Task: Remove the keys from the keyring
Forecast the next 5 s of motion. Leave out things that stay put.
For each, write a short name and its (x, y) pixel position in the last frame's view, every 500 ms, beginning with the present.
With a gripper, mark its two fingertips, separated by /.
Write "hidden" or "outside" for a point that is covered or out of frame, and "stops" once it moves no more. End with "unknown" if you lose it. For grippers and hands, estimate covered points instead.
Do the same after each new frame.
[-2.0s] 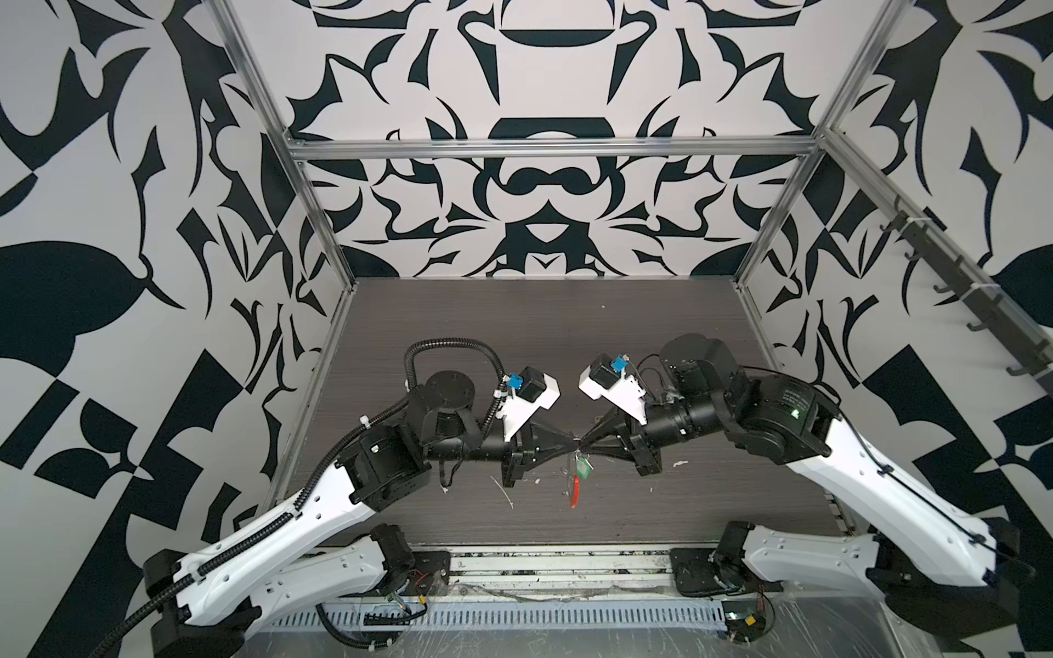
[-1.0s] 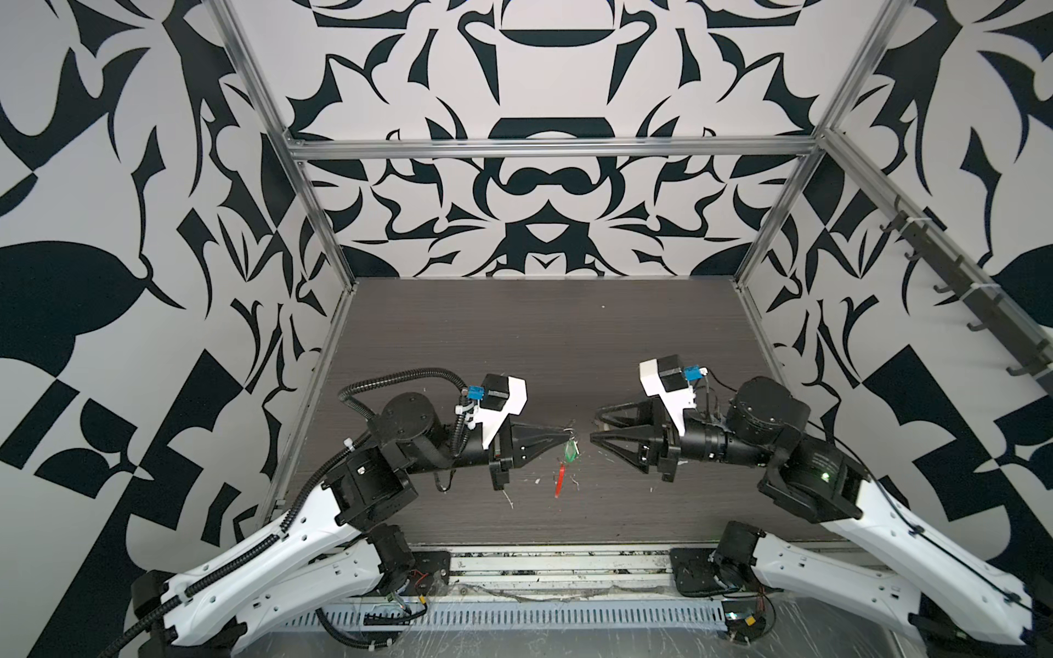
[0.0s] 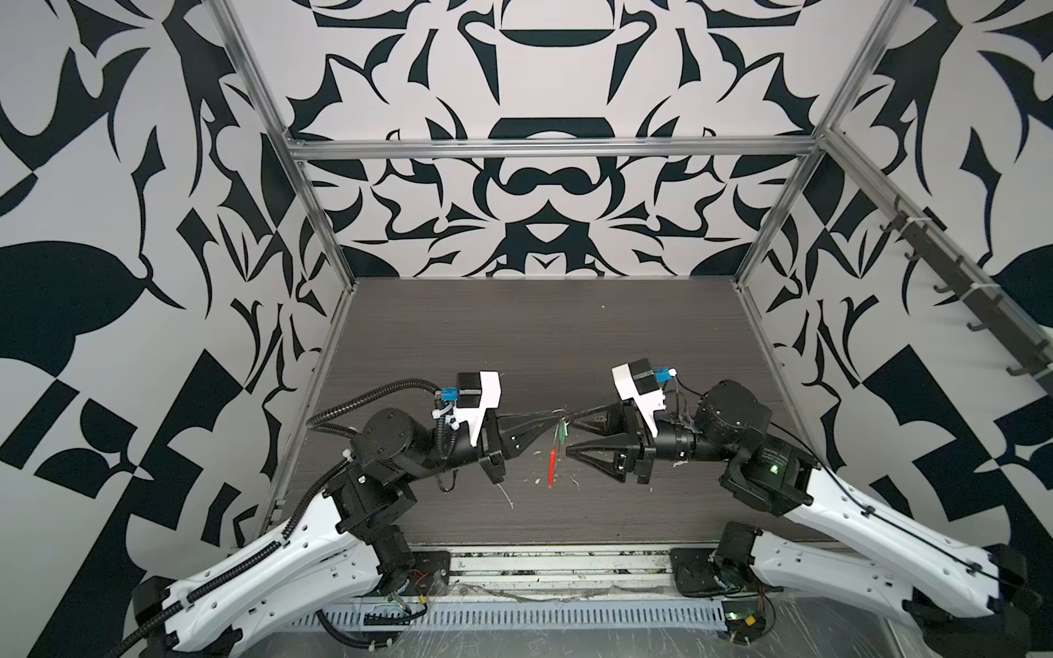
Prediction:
large metal keyring with red grip: (553, 454) (551, 450) (538, 444) (532, 443) (533, 452) (542, 463) (543, 464) (547, 465) (567, 476) stops
key with green tag: (561, 434) (560, 432) (554, 431) (548, 432) (552, 433) (557, 443) (559, 447) (562, 449) (575, 460) stops
robot's left gripper: (559, 415)/(559, 415) (558, 413)/(558, 413) (557, 412)/(557, 412) (555, 414)/(555, 414) (549, 415)/(549, 415) (555, 424)/(555, 424) (557, 427)/(557, 427) (557, 428)/(557, 428) (550, 420)/(557, 445) (569, 434)/(573, 449) (570, 447)/(570, 447)
robot's right gripper: (567, 449)/(565, 421) (558, 451)/(559, 430) (554, 438)/(554, 437) (540, 442)/(541, 440) (575, 461)/(575, 436) (565, 446)/(567, 418) (559, 438)/(561, 419) (560, 430)/(560, 429) (571, 441)/(571, 440) stops

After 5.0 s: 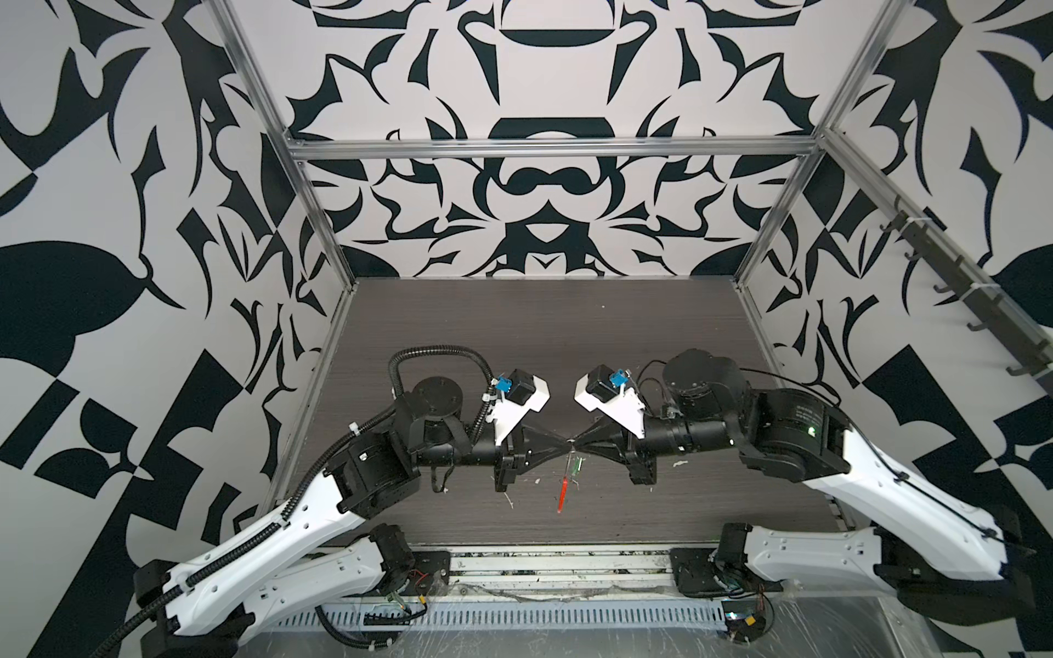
large metal keyring with red grip: (566, 482) (558, 468) (558, 460) (561, 456) (541, 461) (551, 456) (550, 459) (540, 459) (519, 456) (527, 464) (565, 463)
key with green tag: (577, 464) (564, 450) (562, 438) (553, 439) (559, 438) (555, 439) (554, 436) (542, 431) (537, 438) (553, 448) (561, 451)
robot's left gripper: (570, 446)/(570, 447) (557, 435)/(557, 435) (555, 425)/(555, 425) (554, 420)/(554, 420) (550, 423)/(550, 423) (551, 424)/(551, 424) (552, 424)/(552, 424) (546, 417)/(546, 417) (547, 421)/(547, 421) (552, 433)/(552, 433) (557, 439)/(557, 439)
robot's right gripper: (575, 447)/(575, 447) (581, 457)/(585, 430) (562, 450)/(566, 429) (553, 434)/(553, 434) (568, 451)/(572, 428) (558, 451)/(563, 420) (556, 433)/(558, 425) (549, 429)/(549, 428) (543, 442)/(545, 434) (577, 452)/(580, 426) (560, 451)/(563, 433)

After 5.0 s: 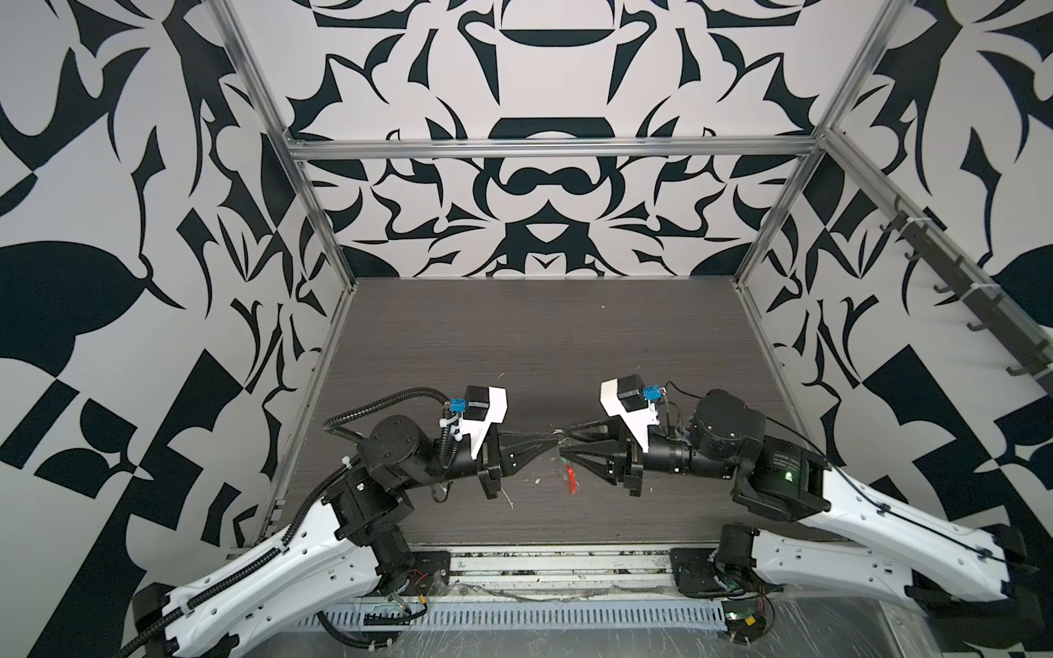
large metal keyring with red grip: (564, 462) (569, 472) (577, 466) (578, 474) (570, 485) (561, 462) (567, 463) (547, 455) (533, 445) (537, 450) (551, 452)
robot's left gripper: (557, 439)/(557, 439) (558, 440)/(558, 440) (549, 428)/(554, 449) (568, 436)/(573, 453) (571, 444)/(572, 451) (567, 437)/(567, 437) (563, 428)/(563, 428) stops
robot's right gripper: (560, 451)/(563, 433) (561, 442)/(562, 442) (575, 441)/(575, 441) (576, 447)/(576, 447) (576, 448)/(576, 448) (573, 449)/(576, 431) (572, 442)/(576, 422) (568, 428)/(568, 427) (560, 427)/(560, 427) (571, 441)/(573, 424) (558, 433)/(560, 416)

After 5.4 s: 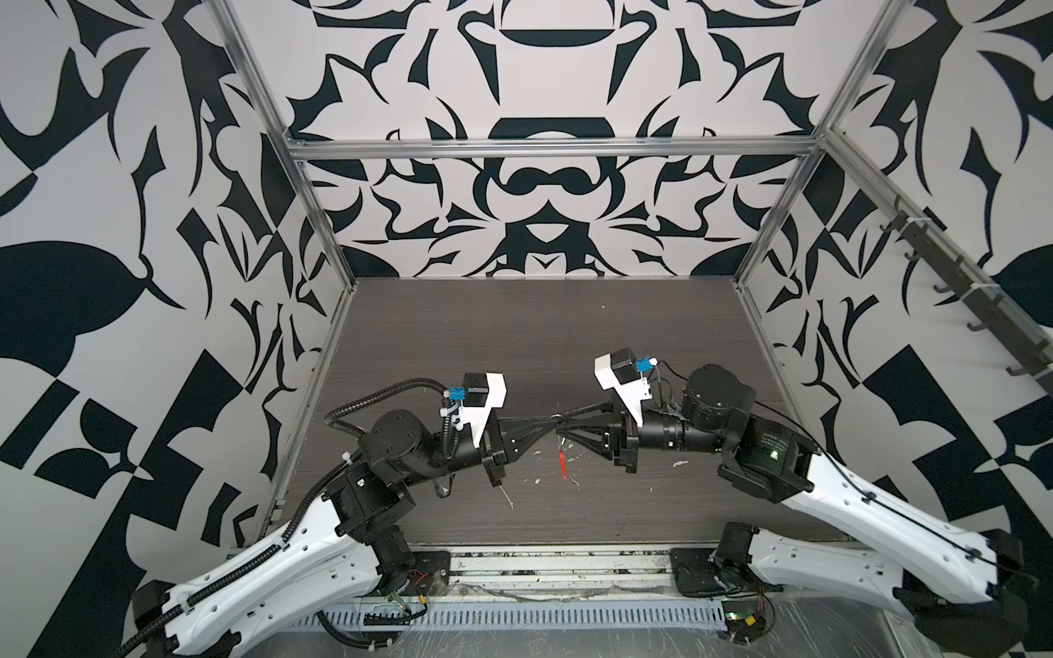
key with green tag: (563, 441) (567, 443) (581, 447) (583, 453) (585, 457) (585, 460) (581, 458) (572, 450) (563, 441) (558, 438) (554, 436)
robot's left gripper: (557, 422)/(557, 422) (557, 422)/(557, 422) (544, 415)/(552, 440) (562, 428)/(569, 446) (562, 430)/(568, 448) (570, 438)/(572, 443) (571, 440)/(571, 440) (558, 432)/(558, 432) (555, 423)/(555, 423) (554, 419)/(554, 419) (549, 412)/(549, 412)
robot's right gripper: (557, 429)/(558, 421) (558, 425)/(558, 424) (573, 433)/(573, 433) (571, 440)/(571, 440) (573, 446)/(573, 446) (574, 449)/(574, 448) (575, 445)/(575, 445) (584, 443)/(586, 421) (568, 441)/(569, 419) (565, 432)/(565, 423) (563, 427)/(563, 427)

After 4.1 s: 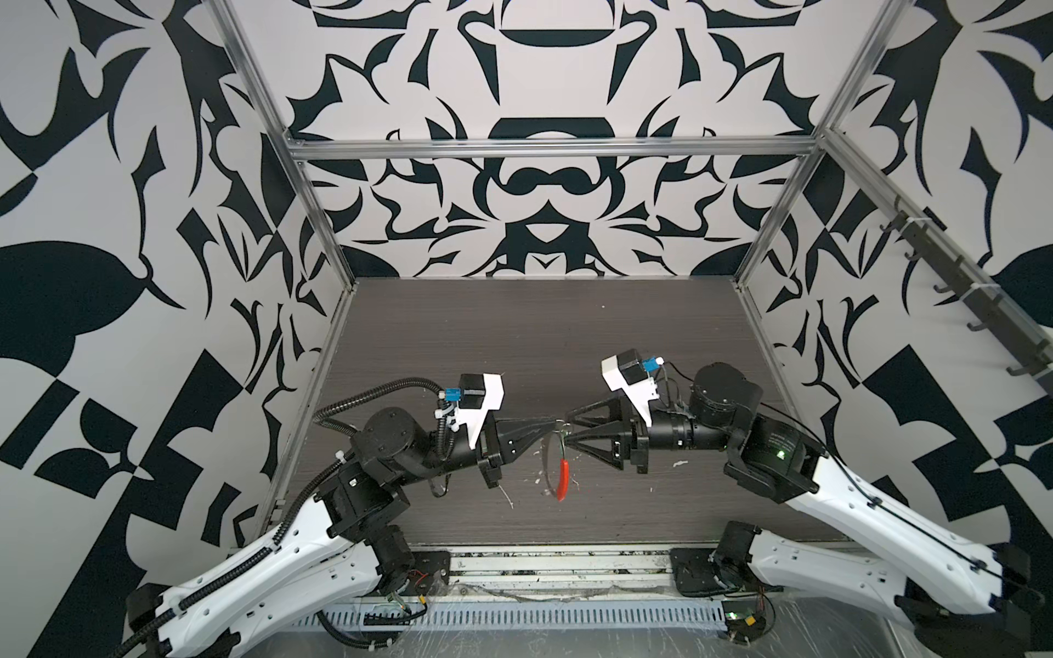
large metal keyring with red grip: (556, 464) (559, 457) (561, 451) (542, 445) (524, 439) (511, 433) (493, 438) (484, 451) stops
robot's left gripper: (555, 422)/(555, 422) (553, 418)/(553, 418) (548, 410)/(548, 410) (539, 407)/(539, 407) (513, 407)/(513, 407) (492, 410)/(492, 410) (472, 414)/(472, 414) (453, 421)/(458, 418) (428, 409)/(462, 391) (419, 367)/(457, 351) (367, 364)/(410, 349)
robot's right gripper: (566, 439)/(567, 418) (565, 430)/(565, 425) (561, 428)/(561, 428) (562, 426)/(562, 426) (579, 422)/(579, 422) (567, 452)/(567, 452) (559, 453)/(568, 450) (564, 428)/(576, 423) (584, 414)/(602, 408) (621, 391)/(662, 392) (640, 385)/(684, 390)

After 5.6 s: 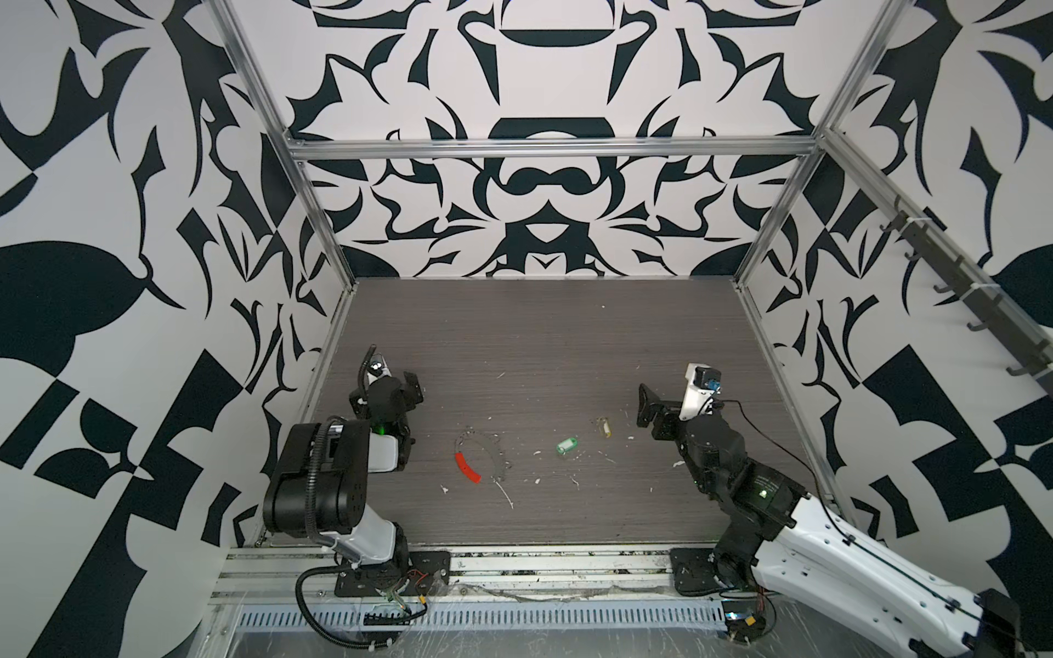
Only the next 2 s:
robot's right gripper: (642, 386)/(687, 389) (679, 371)/(727, 378) (671, 386)/(713, 389) stops

